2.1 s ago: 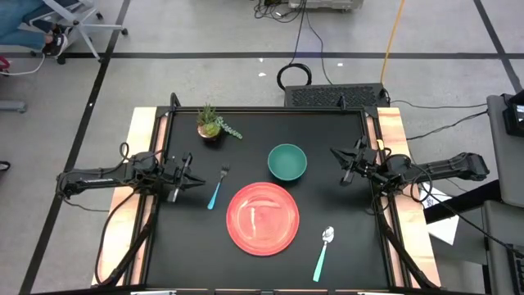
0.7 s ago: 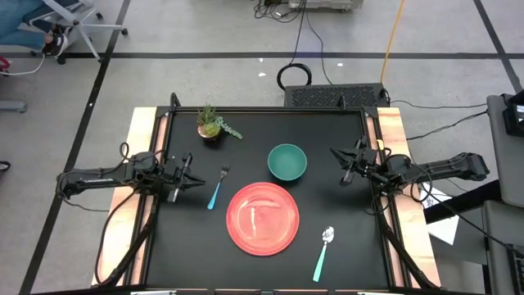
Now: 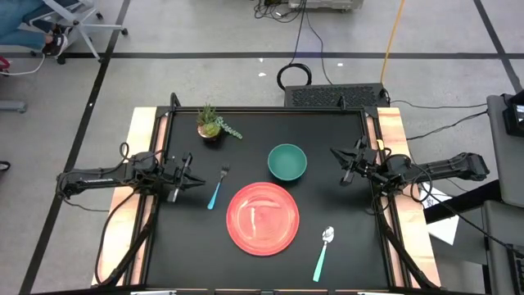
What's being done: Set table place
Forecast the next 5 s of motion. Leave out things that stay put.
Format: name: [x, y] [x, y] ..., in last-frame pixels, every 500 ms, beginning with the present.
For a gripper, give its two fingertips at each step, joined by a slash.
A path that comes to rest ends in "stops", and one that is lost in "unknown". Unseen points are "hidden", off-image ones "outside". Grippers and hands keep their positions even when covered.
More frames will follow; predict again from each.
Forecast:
left gripper: [206, 183]/[206, 181] [206, 183]/[206, 181] [206, 183]/[206, 181] [206, 183]/[206, 181] [205, 182]/[205, 180] [204, 174]/[204, 172] [198, 161]/[198, 158] [197, 151]/[196, 149] [200, 146]/[199, 144] stops
right gripper: [330, 150]/[331, 148] [330, 150]/[331, 148] [330, 150]/[331, 148] [330, 150]/[331, 148] [330, 150]/[331, 148] [330, 150]/[331, 148] [330, 150]/[331, 148] [325, 147]/[326, 145] [317, 142]/[318, 140] [311, 139]/[313, 135] [307, 135]/[310, 129]

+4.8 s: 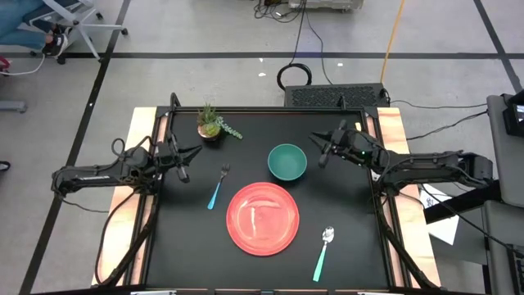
right gripper: [308, 137]/[311, 132] [305, 135]/[308, 128] [299, 141]/[300, 133] [295, 143]/[297, 134] [294, 147]/[298, 138] [294, 154]/[299, 144] [294, 157]/[299, 147] [294, 156]/[299, 149] [296, 154]/[298, 150] stops

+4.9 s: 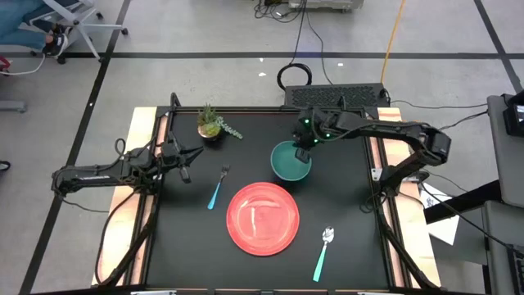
green bowl: [291, 161] [294, 173] [296, 169] [302, 174] [308, 180] [313, 186] [311, 193] [309, 195] [302, 199] [293, 203] [286, 207]
right gripper: [297, 148]/[299, 146] [294, 157]/[295, 154] [293, 152]/[294, 150] [300, 158]/[300, 155] [307, 163]/[307, 160] [312, 169]/[312, 166] [312, 175]/[312, 172] [309, 176]/[309, 174] [300, 180]/[300, 178] [289, 184]/[289, 182] [280, 189]/[280, 187]

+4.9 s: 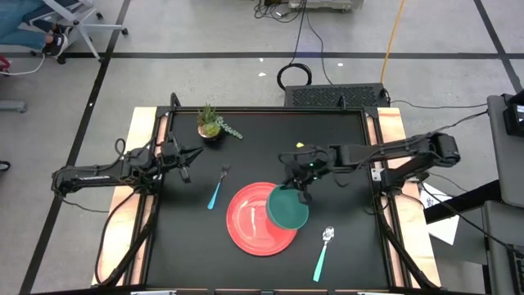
green bowl: [287, 206] [281, 207] [280, 206] [274, 207] [270, 208] stops
right gripper: [281, 188]/[281, 186] [274, 191]/[274, 188] [275, 191]/[275, 188] [270, 192]/[270, 189] [267, 193]/[267, 189] [268, 193]/[268, 190] [268, 194]/[268, 190] [267, 194]/[267, 189] [267, 196]/[266, 188] [265, 196]/[264, 185] [267, 186]/[267, 177]

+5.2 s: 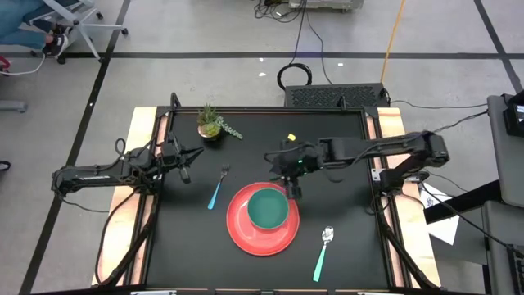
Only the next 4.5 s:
left gripper: [204, 149]/[203, 147] [204, 150]/[203, 148] [204, 150]/[203, 148] [204, 150]/[203, 148] [204, 150]/[203, 148] [203, 148]/[202, 147] [202, 147]/[202, 146] [203, 151]/[203, 149] [206, 158]/[205, 156] [208, 165]/[208, 163]
right gripper: [269, 180]/[269, 171] [286, 172]/[286, 166] [300, 166]/[300, 164] [307, 172]/[307, 170] [311, 177]/[311, 175] stops

